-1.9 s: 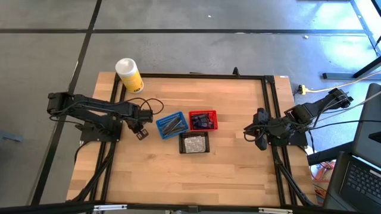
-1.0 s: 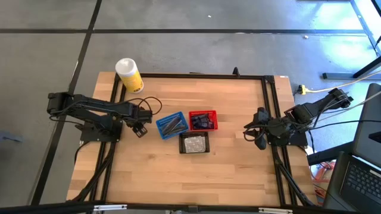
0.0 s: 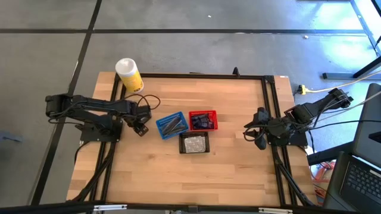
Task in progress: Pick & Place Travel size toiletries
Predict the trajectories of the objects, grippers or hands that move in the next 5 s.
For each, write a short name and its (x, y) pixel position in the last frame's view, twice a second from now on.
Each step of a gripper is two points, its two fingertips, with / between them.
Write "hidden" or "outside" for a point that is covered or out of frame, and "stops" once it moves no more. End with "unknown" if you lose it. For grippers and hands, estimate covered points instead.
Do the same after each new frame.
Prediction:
flat gray metal bar: hidden hidden (141, 121) (141, 121) (141, 121) (145, 121) (149, 121) stops
robot's left gripper: (134, 126)/(140, 132) (135, 127)/(139, 130) (138, 127)/(140, 130) (139, 128)/(140, 129) (139, 128)/(139, 128) (141, 126)/(141, 126) (146, 120)/(146, 120) (147, 117)/(148, 117) (147, 117)/(148, 118) (143, 114)/(147, 119) (143, 116)/(146, 121)
robot's right gripper: (243, 134)/(244, 127) (243, 134)/(244, 127) (243, 133)/(244, 128) (243, 133)/(244, 128) (243, 132)/(244, 128) (243, 132)/(244, 129) (243, 133)/(244, 128) (243, 133)/(244, 128) (243, 132)/(244, 126) (228, 124)/(229, 117) (204, 107)/(207, 100)

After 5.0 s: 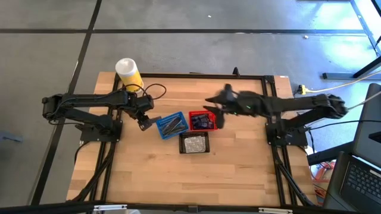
blue basket of metal parts: (172, 125) (172, 125) (172, 125) (178, 123) (184, 122) stops
red basket of black parts: (203, 121) (203, 121) (203, 121) (208, 120) (213, 120) stops
robot's left gripper: (143, 116)/(146, 121) (139, 119)/(142, 124) (152, 126)/(153, 131) (160, 120)/(161, 124) (170, 117)/(171, 121) (150, 116)/(151, 120) (140, 118)/(142, 122) (138, 118)/(139, 120) (138, 123)/(138, 123) stops
robot's right gripper: (204, 107)/(207, 100) (185, 108)/(186, 104) (188, 107)/(188, 107) (195, 99)/(195, 99) (197, 102)/(197, 102) (196, 104)/(196, 104) (195, 107)/(195, 107) stops

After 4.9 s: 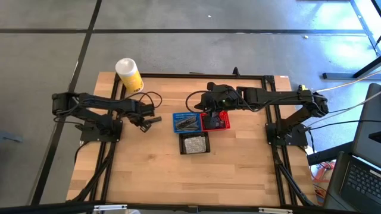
flat gray metal bar: (151, 121) (151, 121) (151, 122) (153, 123) (157, 126) (160, 131) (163, 135) (164, 138) (166, 149) (169, 161) (172, 170)
robot's left gripper: (139, 121)/(139, 122) (138, 123)/(138, 123) (139, 124)/(139, 124) (139, 124)/(139, 124) (145, 126)/(145, 126) (146, 131)/(146, 131) (148, 140)/(148, 140) (151, 142)/(151, 142) (156, 141)/(156, 141) (152, 157)/(152, 157) (163, 172)/(163, 172)
robot's right gripper: (195, 107)/(195, 107) (194, 112)/(194, 112) (185, 121)/(185, 120) (175, 127)/(174, 122) (175, 132)/(174, 124) (181, 129)/(180, 121) (192, 105)/(193, 97) (196, 101)/(198, 94) (197, 102)/(199, 95) stops

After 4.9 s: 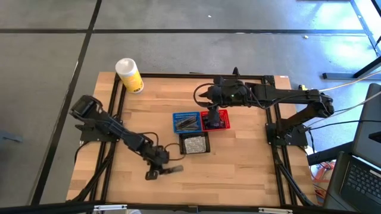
flat gray metal bar: (171, 170) (176, 169) (180, 167) (184, 167) (184, 167) (184, 167) (185, 168) (185, 167) (185, 167) (188, 171) (188, 171)
robot's left gripper: (159, 169)/(159, 169) (174, 165)/(174, 165) (173, 165)/(173, 165) (172, 163)/(172, 163) (172, 163)/(172, 163) (173, 166)/(173, 166) (173, 165)/(173, 165) (172, 165)/(172, 165) (173, 165)/(173, 165) (175, 168)/(175, 168) (175, 168)/(175, 168)
robot's right gripper: (198, 102)/(199, 96) (208, 109)/(209, 103) (211, 112)/(212, 108) (211, 113)/(212, 109) (211, 113)/(212, 109) (211, 113)/(212, 109) (211, 113)/(212, 109) (205, 134)/(205, 131) (202, 163)/(202, 162) (198, 176)/(197, 170) (200, 178)/(200, 168)

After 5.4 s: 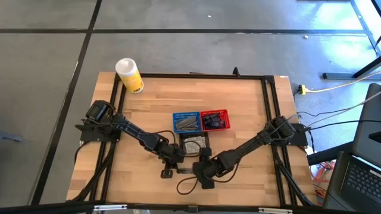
robot's left gripper: (175, 169)/(175, 169) (175, 169)/(175, 169) (174, 169)/(174, 169) (174, 169)/(174, 169) (175, 170)/(175, 170) (175, 170)/(174, 173) (170, 166)/(168, 173) (167, 161)/(166, 168) (167, 161)/(166, 168) (171, 165)/(170, 172) (173, 166)/(171, 176)
robot's right gripper: (199, 174)/(198, 164) (199, 173)/(198, 164) (199, 170)/(199, 167) stops

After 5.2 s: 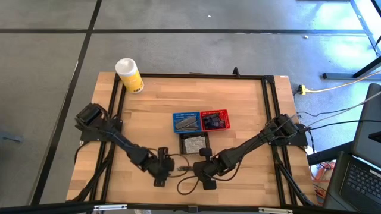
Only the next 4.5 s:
robot's left gripper: (172, 164)/(171, 174) (177, 166)/(176, 176) (182, 164)/(181, 173) (183, 165)/(183, 170) (183, 166)/(183, 166) (183, 167)/(183, 167) (181, 173)/(181, 173) (181, 174)/(181, 174) (181, 172)/(181, 172) (179, 166)/(179, 166)
robot's right gripper: (199, 171)/(199, 171) (199, 170)/(199, 170) (199, 170)/(199, 170) (199, 170)/(199, 170) (199, 170)/(199, 170) (199, 171)/(198, 168) (209, 169)/(210, 157) (211, 169)/(212, 159) stops

